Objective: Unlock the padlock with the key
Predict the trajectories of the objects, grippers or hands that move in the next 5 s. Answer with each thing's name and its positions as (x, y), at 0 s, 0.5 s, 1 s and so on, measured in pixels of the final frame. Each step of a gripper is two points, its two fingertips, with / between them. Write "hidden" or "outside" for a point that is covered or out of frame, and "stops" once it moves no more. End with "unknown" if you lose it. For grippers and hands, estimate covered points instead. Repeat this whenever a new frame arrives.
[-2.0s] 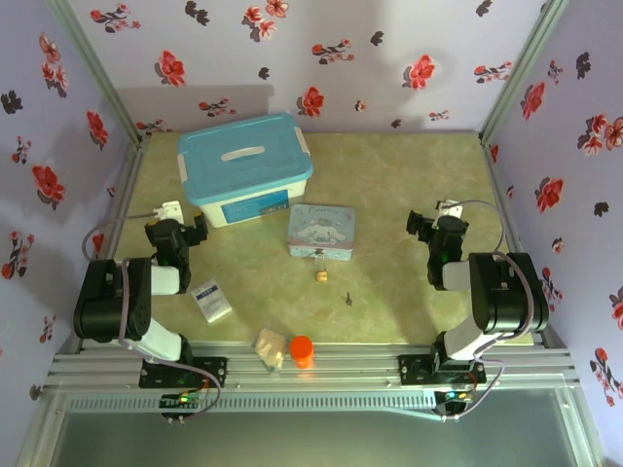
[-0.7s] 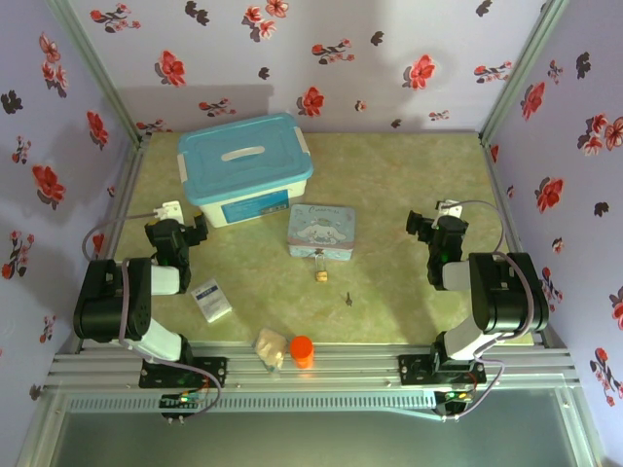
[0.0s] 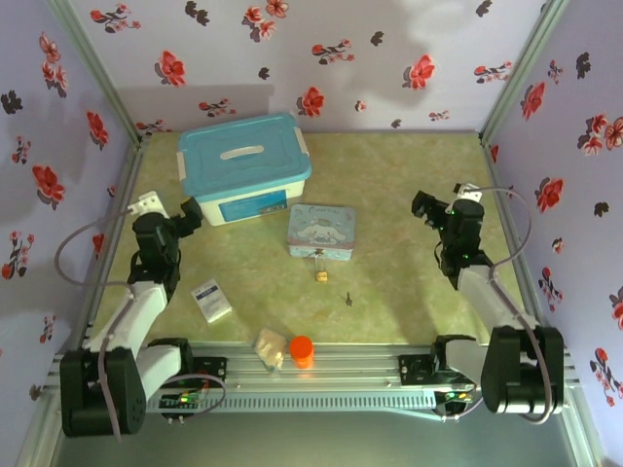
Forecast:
small metal key: (349, 299) (349, 299) (349, 299) hidden hidden hidden (329, 300) hidden hidden hidden (327, 289)
robot's left gripper: (154, 213)/(187, 200) (176, 228)/(203, 214) (246, 243)/(276, 243) (267, 247)/(297, 249) (269, 245)/(299, 246) (266, 249)/(296, 250) (277, 252)/(305, 254) (274, 256)/(301, 258) (270, 258)/(298, 259) (263, 260)/(291, 260) (270, 261)/(296, 259)
robot's right gripper: (425, 194)/(456, 206) (375, 223)/(401, 232) (346, 293)/(366, 291) (348, 304)/(360, 303) (347, 306)/(356, 304) (351, 303)/(351, 303) (348, 299)/(348, 299) (328, 299)/(341, 295) (331, 301)/(337, 299) (333, 298)/(333, 298) (332, 289)/(332, 289)

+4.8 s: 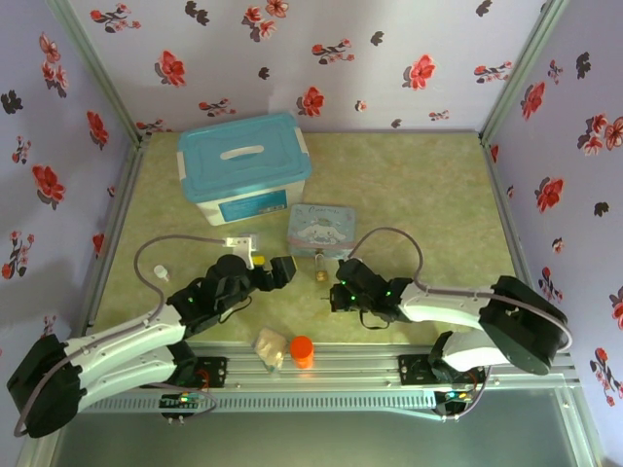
small metal key: (328, 300) (326, 273) (316, 258) (313, 254) (312, 254) (311, 255) (314, 254) (318, 253) (320, 246) (319, 241) (319, 240)
robot's left gripper: (265, 258)/(293, 258) (282, 260)/(302, 251) (301, 260)/(311, 250) (302, 253)/(306, 248) (305, 253)/(307, 251) (307, 249)/(307, 249) (312, 248)/(312, 248) (317, 255)/(317, 255) (319, 243)/(319, 243) (317, 234)/(317, 234) (317, 236)/(317, 236)
robot's right gripper: (334, 295)/(334, 295) (328, 273)/(328, 273) (319, 254)/(319, 254) (317, 254)/(317, 254) (318, 256)/(318, 256) (317, 260)/(334, 260) (334, 261)/(346, 250) (321, 270)/(325, 261) (322, 251)/(323, 246) (319, 251)/(320, 246) (319, 242)/(320, 240)

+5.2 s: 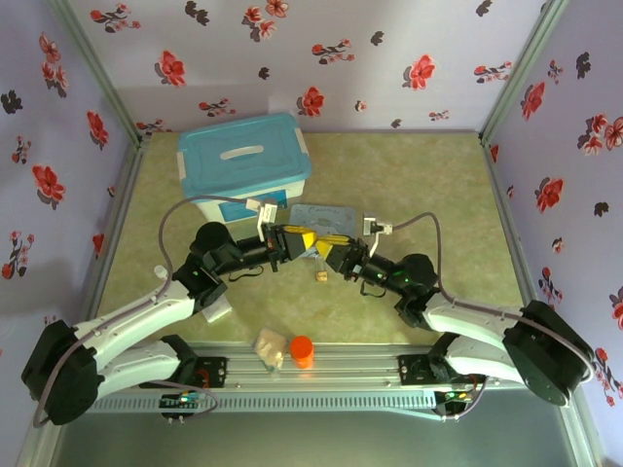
small metal key: (318, 239) (317, 238) (316, 237) (316, 237) (319, 240) (346, 251) (359, 262) (359, 272) (353, 276) (345, 275) (341, 273)
brass padlock: (321, 270) (321, 270) (321, 270) (321, 270) (321, 270) (321, 270) hidden hidden hidden hidden (325, 255)
robot's left gripper: (316, 234)/(316, 234) (315, 232)/(315, 232) (314, 231)/(314, 231) (315, 231)/(315, 231) (300, 222)/(310, 231) (293, 242)/(315, 246) (303, 266)/(326, 271) (318, 267)/(332, 269) (322, 270)/(326, 271) (326, 267)/(329, 266) (329, 260)/(332, 258)
robot's right gripper: (318, 243)/(319, 240) (319, 241)/(319, 240) (319, 242)/(319, 240) (317, 242)/(318, 241) (320, 242)/(320, 242) (353, 253)/(353, 253) (371, 269)/(371, 269) (370, 277)/(370, 277) (357, 283)/(357, 283) (345, 281)/(345, 281) (343, 277)/(343, 277)

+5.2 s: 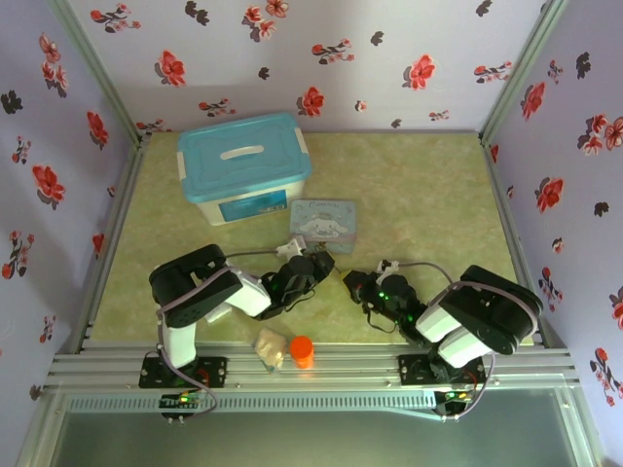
robot's right gripper: (342, 275)/(342, 275) (341, 275)/(341, 275) (339, 273)/(339, 273) (339, 277)/(339, 277) (338, 275)/(338, 275) (334, 273)/(334, 273) (334, 272)/(334, 272) (332, 268)/(332, 268) (332, 264)/(332, 264) (333, 264)/(335, 269) (346, 257)/(357, 260)

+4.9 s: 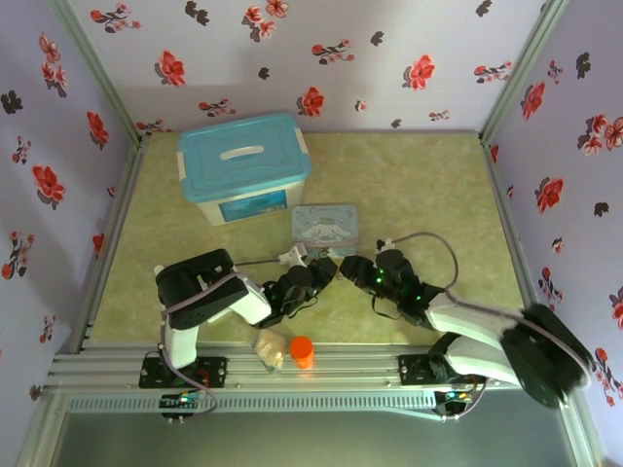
small metal key: (338, 276) hidden hidden hidden hidden (328, 285) hidden hidden hidden hidden hidden
robot's left gripper: (335, 263)/(336, 262) (336, 266)/(337, 264) (338, 266)/(339, 264) (333, 266)/(335, 264) (334, 268)/(336, 266) (328, 271)/(330, 269) (315, 273)/(318, 272) (310, 276)/(315, 276) (306, 277)/(311, 278) (312, 280)/(319, 282) (312, 283)/(317, 284)
robot's right gripper: (342, 263)/(352, 270) (342, 287)/(355, 281) (340, 281)/(346, 277) (336, 280)/(336, 280) (338, 283)/(346, 281) (354, 277)/(370, 276) (355, 271)/(371, 271) (357, 274)/(372, 274) stops

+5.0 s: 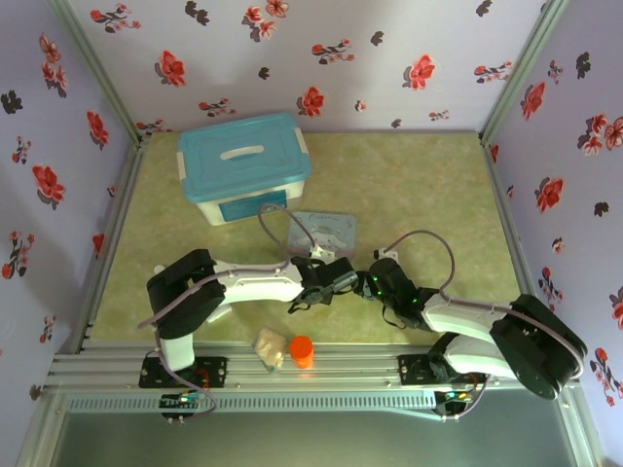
brass padlock: hidden hidden hidden hidden hidden (317, 275) (318, 276) (320, 276) (326, 271) (336, 263) (347, 255)
light blue cartoon tin box: (322, 238) (320, 239) (321, 239) (321, 239) (321, 239) (321, 239) (321, 239) (323, 239) (327, 237) (331, 235) (335, 233)
robot's left gripper: (312, 283)/(317, 284) (309, 285)/(316, 287) (313, 288)/(322, 292) (283, 261)/(311, 259) (279, 265)/(307, 262) (279, 266)/(307, 262) (276, 264)/(305, 259) (284, 232)/(315, 232) (294, 230)/(319, 233) stops
robot's right gripper: (358, 275)/(372, 277) (358, 275)/(372, 277) (356, 275)/(371, 276) (330, 283)/(346, 282) (316, 288)/(331, 287) (314, 283)/(324, 283) (316, 285)/(320, 286) (322, 283)/(324, 284) (321, 277)/(322, 277) (335, 264)/(337, 266) (355, 251)/(356, 253)

